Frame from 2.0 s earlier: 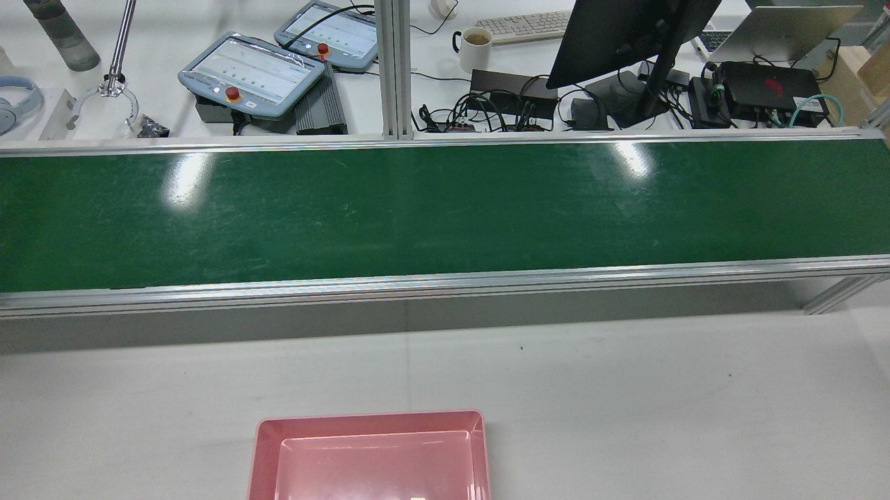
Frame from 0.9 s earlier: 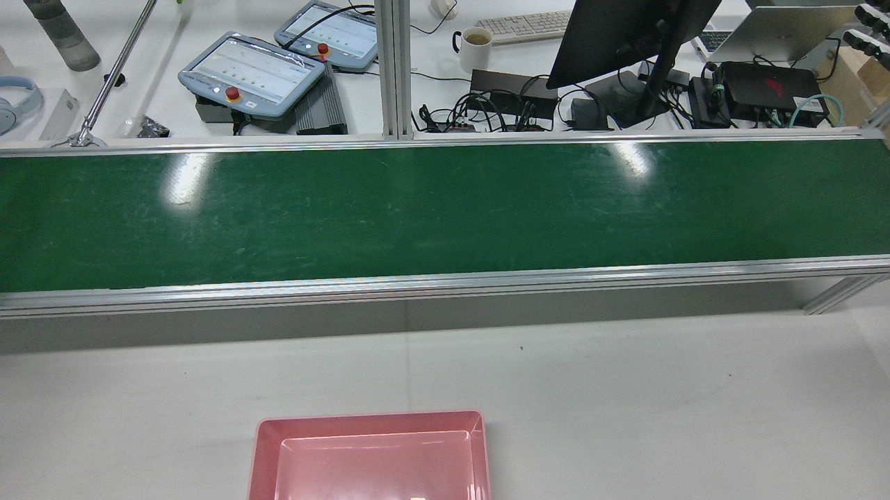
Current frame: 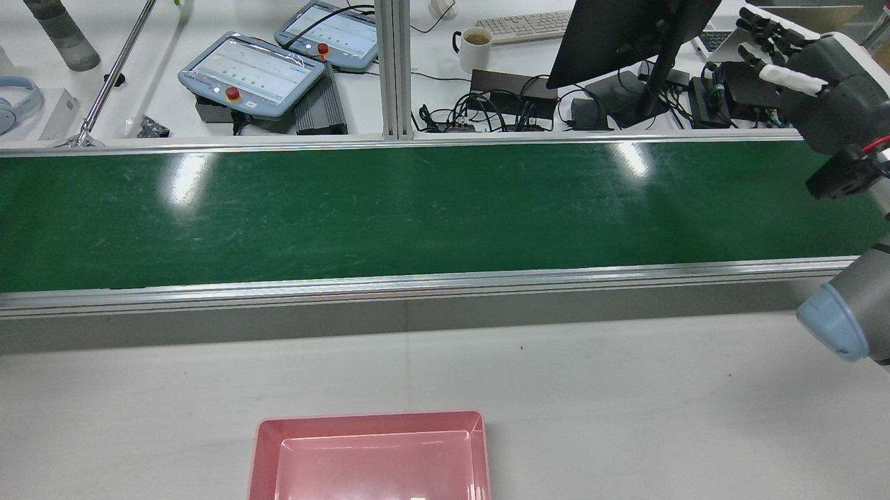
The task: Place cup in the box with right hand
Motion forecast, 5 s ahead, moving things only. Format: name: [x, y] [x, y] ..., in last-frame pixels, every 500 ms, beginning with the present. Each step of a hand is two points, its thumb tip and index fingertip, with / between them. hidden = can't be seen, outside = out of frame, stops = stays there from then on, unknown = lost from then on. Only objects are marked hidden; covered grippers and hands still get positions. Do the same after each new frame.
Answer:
light blue plastic cup: hidden hidden hidden [1, 200] [6, 195] [15, 186] [30, 182] [50, 181] [70, 180] [90, 180] [116, 179]
right robot hand: [740, 50]/[738, 21] [704, 60]/[700, 22] [642, 82]/[645, 37] [576, 108]/[587, 55] [533, 135]/[546, 70] [511, 165]/[520, 82] [502, 180]/[509, 86] [505, 187]/[504, 91] [505, 190]/[503, 95] [504, 190]/[504, 99] [501, 178]/[506, 97]

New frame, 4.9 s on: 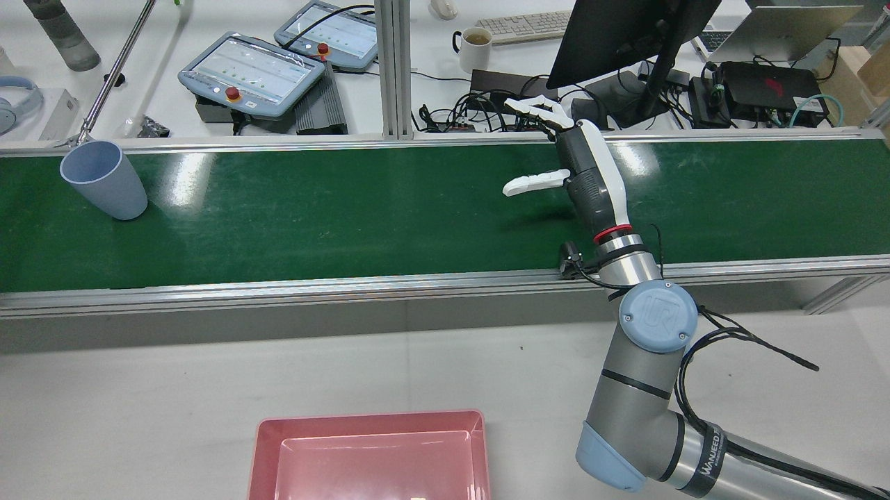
light blue plastic cup: [104, 179] [144, 178] [159, 176] [190, 176] [216, 175] [237, 175] [250, 175] [292, 174] [318, 172] [337, 172] [360, 171]
right robot hand: [503, 190]/[505, 101] [497, 150]/[509, 87] [498, 153]/[509, 94] [514, 157]/[528, 101] [545, 169]/[557, 117] [560, 148]/[569, 96] [566, 142]/[574, 92] [552, 150]/[561, 95] [529, 151]/[532, 93] [526, 149]/[525, 92] [521, 158]/[518, 96]

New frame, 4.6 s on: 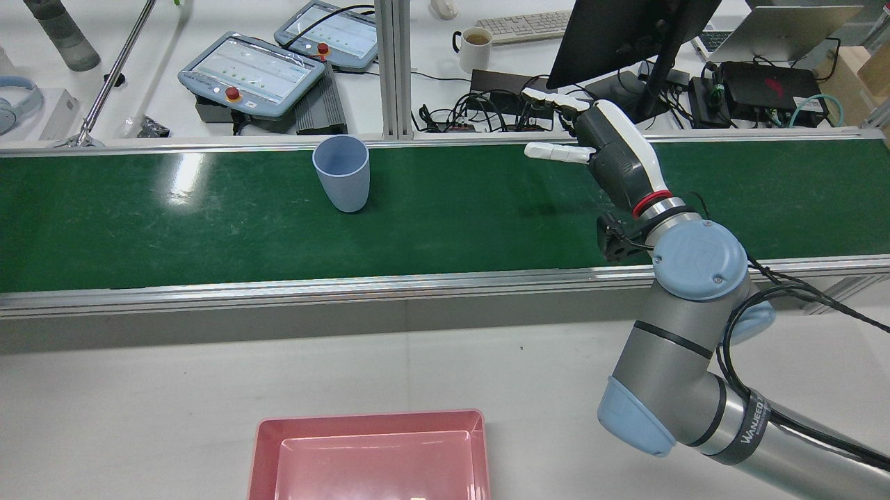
light blue plastic cup: [342, 172] [366, 171] [389, 170] [415, 169] [446, 169] [471, 168] [492, 168] [513, 166] [527, 160] [526, 167] [501, 205]
right robot hand: [526, 149]/[524, 92] [519, 162]/[516, 98] [513, 175]/[508, 104] [506, 185]/[500, 109] [500, 187]/[492, 112] [498, 193]/[489, 120] [496, 196]/[489, 124] [497, 189]/[492, 118] [499, 175]/[495, 126] [494, 181]/[488, 137] [471, 230]/[451, 181]

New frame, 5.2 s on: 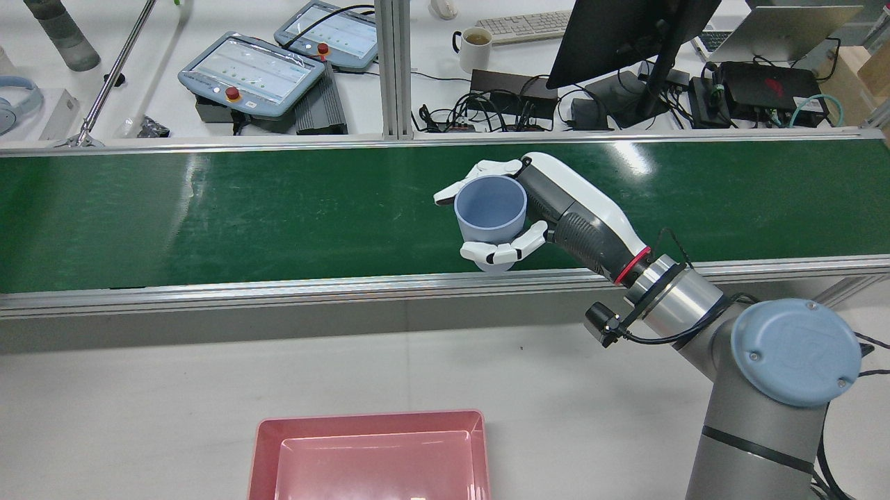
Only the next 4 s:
light blue plastic cup: [491, 221] [429, 320] [368, 418] [359, 429] [368, 454] [355, 484] [337, 482] [325, 468] [317, 460]
right robot hand: [462, 250]/[435, 199] [405, 359]/[372, 301] [348, 469]/[308, 403] [338, 481]/[300, 407] [340, 439]/[304, 392] [349, 456]/[307, 399] [453, 353]/[416, 296] [598, 188]/[573, 139] [690, 85]/[672, 40]

